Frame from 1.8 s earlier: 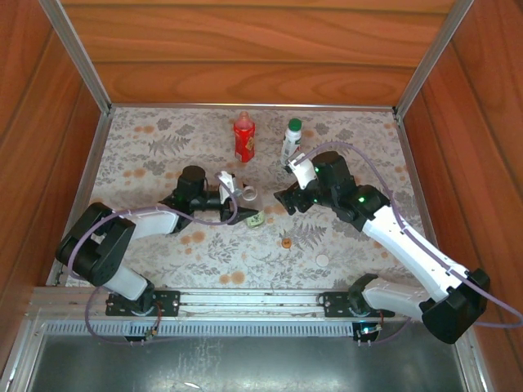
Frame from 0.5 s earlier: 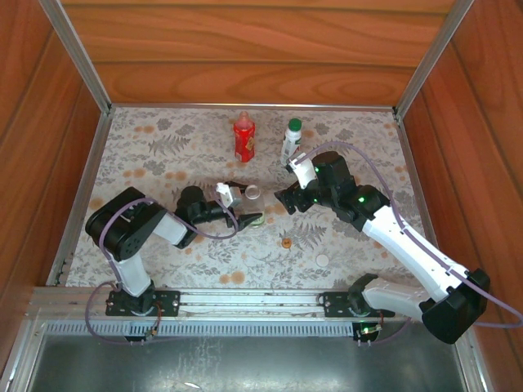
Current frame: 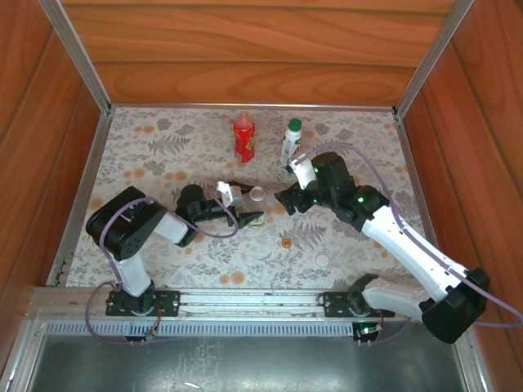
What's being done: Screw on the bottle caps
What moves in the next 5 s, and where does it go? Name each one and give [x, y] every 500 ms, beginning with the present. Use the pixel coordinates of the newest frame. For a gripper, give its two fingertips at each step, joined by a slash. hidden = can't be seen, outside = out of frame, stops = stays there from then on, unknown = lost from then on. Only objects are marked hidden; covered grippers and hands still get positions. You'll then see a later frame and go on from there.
white bottle cap: [322, 260] [322, 260] [322, 260] [322, 260] hidden hidden hidden hidden hidden hidden [306, 256]
robot's right gripper: [276, 195]/[299, 178] [276, 197]/[300, 180] [280, 198]/[305, 183] [298, 217]/[325, 214] [309, 254]/[332, 259] [308, 258]/[332, 260] [300, 257]/[322, 258] [296, 251]/[321, 255] [300, 257]/[329, 265] [301, 255]/[316, 258] [300, 246]/[314, 249]

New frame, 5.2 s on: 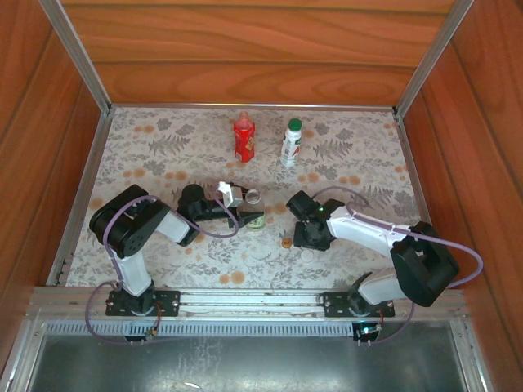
robot's right gripper: [300, 242]/[314, 244] [300, 255]/[315, 258] [297, 241]/[309, 243] [293, 220]/[308, 221] [288, 220]/[309, 218] [293, 221]/[308, 220] [295, 220]/[306, 220] [293, 216]/[304, 215] [279, 199]/[291, 196] [256, 190]/[268, 185] [248, 196]/[259, 189]

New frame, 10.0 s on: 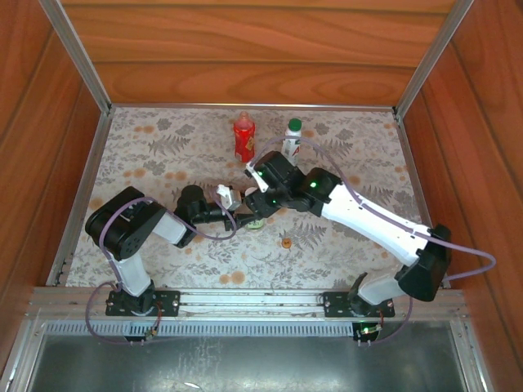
robot's right gripper: [248, 205]/[268, 191] [255, 193]/[264, 187] [253, 195]/[264, 189] [254, 190]/[263, 187] [251, 191]/[260, 188] [256, 195]/[263, 192] [253, 189]/[259, 187] [255, 191]/[259, 191] stops

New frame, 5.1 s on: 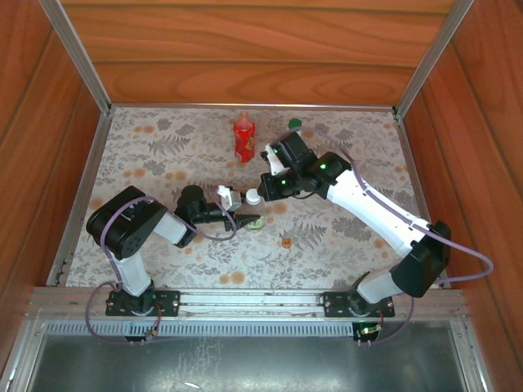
clear bottle with green label: [255, 210] [255, 210] [255, 210] [255, 210] [255, 211] [255, 211] [255, 214] [255, 218] [255, 220] [261, 190] [263, 190]
white bottle cap: [253, 196] [253, 196] [253, 196] [253, 196] [253, 197] [253, 197] [252, 200] [252, 203] [251, 203] [259, 174] [263, 174]
robot's left gripper: [257, 201]/[260, 217] [257, 201]/[260, 217] [257, 201]/[260, 217] [257, 201]/[260, 217] [258, 201]/[260, 217] [258, 202]/[260, 218] [260, 206]/[259, 224] [262, 211]/[258, 229] [261, 209]/[259, 227] [260, 173]/[268, 188] [258, 172]/[267, 186]
robot's right gripper: [258, 194]/[260, 193] [258, 194]/[265, 193] [258, 194]/[261, 194] [258, 189]/[264, 189] [260, 201]/[262, 201] [259, 208]/[270, 196] [255, 216]/[254, 191] [249, 215]/[247, 198] [249, 211]/[247, 198] [253, 174]/[261, 164] [256, 179]/[270, 166]

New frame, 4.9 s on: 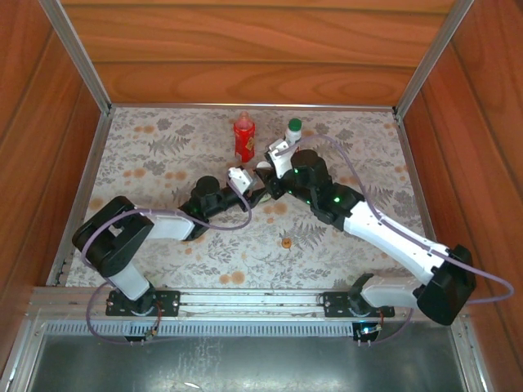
clear bottle with green label: [263, 185] [261, 210] [261, 220] [261, 220] [261, 214] [260, 209] [259, 207] [267, 204] [285, 192] [317, 173] [324, 157]
white bottle cap: [264, 169] [257, 196] [257, 203] [257, 203] [258, 198] [258, 195] [258, 194] [267, 191] [288, 178] hidden hidden
robot's left gripper: [261, 171]/[270, 185] [265, 198]/[265, 216] [268, 210]/[264, 229] [268, 211]/[264, 229] [263, 186]/[268, 202] [262, 185]/[267, 202] [262, 197]/[264, 216] [263, 199]/[264, 217] [261, 188]/[265, 219] [251, 175]/[267, 202] [251, 176]/[268, 201]
robot's right gripper: [256, 171]/[268, 163] [259, 213]/[264, 189] [253, 215]/[255, 196] [252, 213]/[253, 200] [254, 187]/[261, 177] [256, 190]/[267, 177] [259, 199]/[269, 178] [253, 203]/[259, 189] [261, 195]/[268, 184] [315, 157]/[327, 154] [332, 127]/[343, 126]

